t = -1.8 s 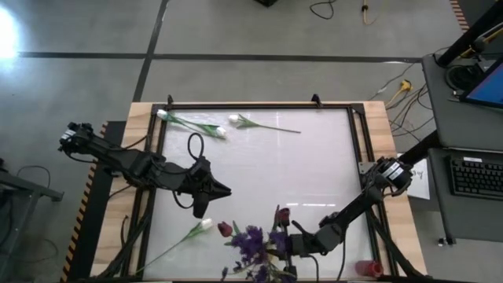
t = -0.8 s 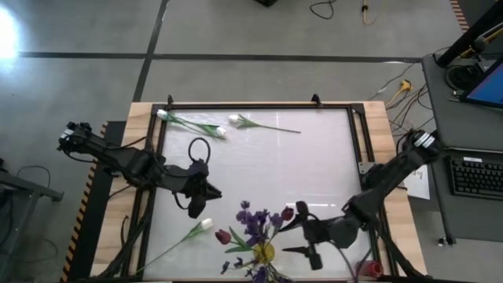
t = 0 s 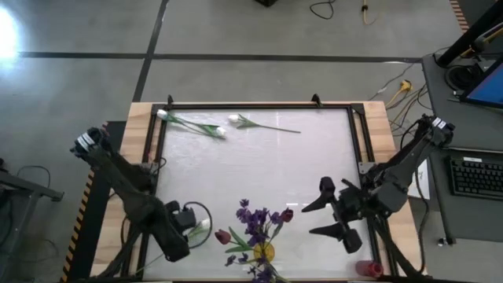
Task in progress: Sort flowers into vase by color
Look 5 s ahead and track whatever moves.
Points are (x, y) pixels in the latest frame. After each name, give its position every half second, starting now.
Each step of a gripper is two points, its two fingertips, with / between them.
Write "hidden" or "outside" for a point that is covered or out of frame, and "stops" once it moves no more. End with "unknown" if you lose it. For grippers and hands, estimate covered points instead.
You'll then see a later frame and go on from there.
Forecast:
white tulip: (177, 244) (177, 244) (178, 244) (188, 225) (207, 189) (226, 161) (233, 159) (230, 154) (241, 151) (273, 150) (316, 165)
robot's left gripper: (185, 232)/(187, 241) (182, 233)/(185, 244) (182, 233)/(184, 240) (190, 225)/(190, 225) (209, 179)/(209, 179) (235, 163)/(235, 163) (238, 159)/(238, 159) (235, 153)/(235, 154) (221, 151)/(220, 160) (211, 160)/(208, 170) (215, 139)/(217, 148)
robot's right gripper: (308, 229)/(301, 210) (306, 229)/(301, 211) (308, 226)/(303, 209) (308, 213)/(304, 198) (279, 184)/(279, 172) (242, 167)/(246, 153) (222, 159)/(229, 142) (222, 151)/(224, 146) (227, 148)/(227, 148) (256, 141)/(256, 140) (311, 160)/(311, 160)

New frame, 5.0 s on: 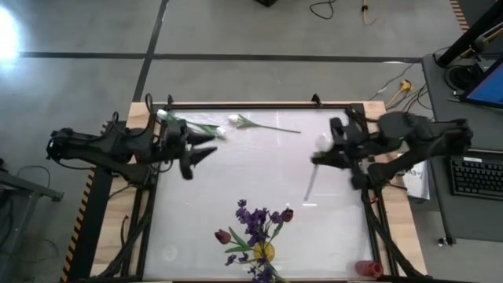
white tulip: (316, 165) (369, 205) (399, 233) (393, 245) (395, 252) (394, 255) (392, 257) stops
robot's left gripper: (215, 139)/(217, 148) (227, 139)/(229, 148) (241, 148)/(244, 157) (244, 150)/(247, 159) (244, 150)/(246, 159) (244, 150)/(246, 159) (245, 155)/(247, 163) (246, 154)/(247, 160) (250, 159)/(251, 164) (257, 173)/(258, 179) (253, 172)/(254, 176)
robot's right gripper: (311, 160)/(311, 160) (380, 213)/(380, 213) (392, 245)/(392, 245) (391, 252)/(391, 252) (398, 260)/(398, 260) (400, 263)/(400, 263) (403, 271)/(399, 271) (403, 266)/(388, 262) (417, 263)/(404, 258) (404, 263)/(391, 256) (418, 264)/(396, 255)

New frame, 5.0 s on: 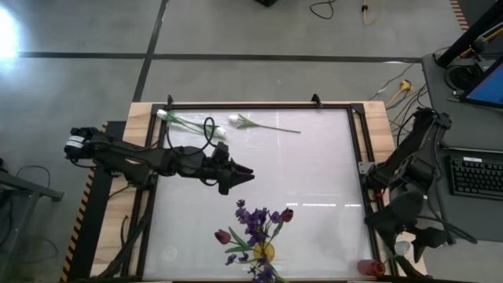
white tulip: (185, 124) (185, 124) (185, 124) (185, 124) (185, 124) (185, 124) (185, 124) (193, 102) (225, 84) (261, 100) (276, 102)
robot's left gripper: (253, 172)/(254, 176) (251, 167)/(253, 171) (240, 158)/(244, 160) (206, 130)/(212, 129) (188, 127)/(192, 123) (183, 126)/(186, 122) (183, 124)/(184, 123) (189, 99)/(189, 99) (224, 84)/(224, 84) (269, 97)/(269, 97) (289, 104)/(289, 104)
robot's right gripper: (418, 264)/(396, 255) (409, 253)/(386, 242) (370, 223)/(355, 205) (340, 185)/(337, 163) (319, 162)/(325, 144) (307, 167)/(315, 150) (309, 165)/(316, 149) (314, 157)/(321, 142) (299, 143)/(304, 128) (281, 110)/(289, 94) (283, 99)/(293, 85)

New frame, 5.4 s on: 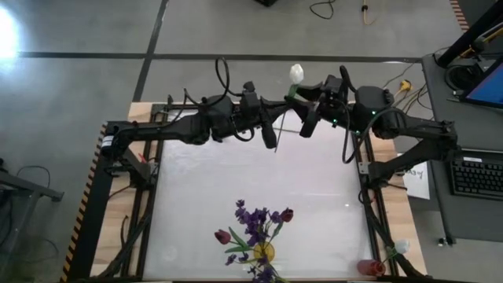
white tulip: (287, 104) (302, 126) (317, 148) (337, 176) (360, 207) (384, 238) (390, 250) (393, 254) (393, 258) (391, 263) (390, 262)
robot's left gripper: (290, 103)/(290, 103) (288, 105)/(289, 107) (256, 114)/(261, 125) (250, 112)/(255, 121) (259, 117)/(265, 126) stops
robot's right gripper: (285, 96)/(290, 88) (288, 92)/(288, 92) (304, 128)/(304, 128) (341, 186)/(340, 186) (366, 231)/(366, 231) (389, 245)/(389, 245) (396, 252)/(396, 252) (400, 256)/(400, 256) (398, 262)/(398, 262) (399, 265)/(398, 265) (401, 268)/(399, 268)

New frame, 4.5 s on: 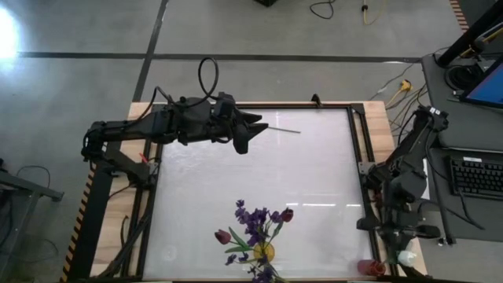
white tulip: (391, 263) (390, 262) (387, 261) (383, 256) (383, 256) stops
robot's left gripper: (262, 117)/(267, 125) (262, 116)/(267, 123) (262, 116)/(267, 123) (261, 114)/(267, 121) (261, 114)/(267, 122) (261, 114)/(267, 122) (260, 115)/(266, 124) (252, 126)/(259, 134) (215, 137)/(222, 144) (207, 150)/(210, 154) (216, 162)/(218, 165)
robot's right gripper: (399, 265)/(398, 265) (401, 268)/(399, 268) (397, 269)/(385, 267) (399, 269)/(386, 267) (399, 267)/(382, 262) (402, 259)/(383, 252) (390, 245)/(373, 234) (340, 199)/(334, 183) (282, 163)/(285, 150) (279, 139)/(282, 131) (292, 134)/(295, 129)

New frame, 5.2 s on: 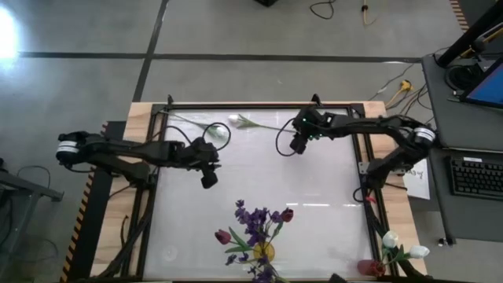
white tulip: (261, 125) (261, 125) (279, 127) (295, 140) (305, 148) (305, 148) (304, 148) (307, 159) (327, 184) (365, 219) (395, 248)
robot's left gripper: (219, 162)/(220, 166) (219, 163)/(220, 166) (223, 155)/(224, 159) (223, 153)/(225, 156) (225, 152)/(227, 156) (224, 153)/(226, 156) (219, 155)/(220, 159) (219, 157)/(220, 161) (226, 167)/(227, 171) (240, 170)/(242, 173) (243, 174)/(244, 177)
robot's right gripper: (294, 133)/(297, 128) (294, 131)/(297, 127) (310, 139)/(310, 139) (334, 162)/(334, 161) (300, 146)/(305, 140) (291, 139)/(295, 135) (291, 136)/(291, 136) (291, 151)/(291, 151) (320, 181)/(320, 181) (362, 219)/(362, 219) (399, 249)/(398, 249)

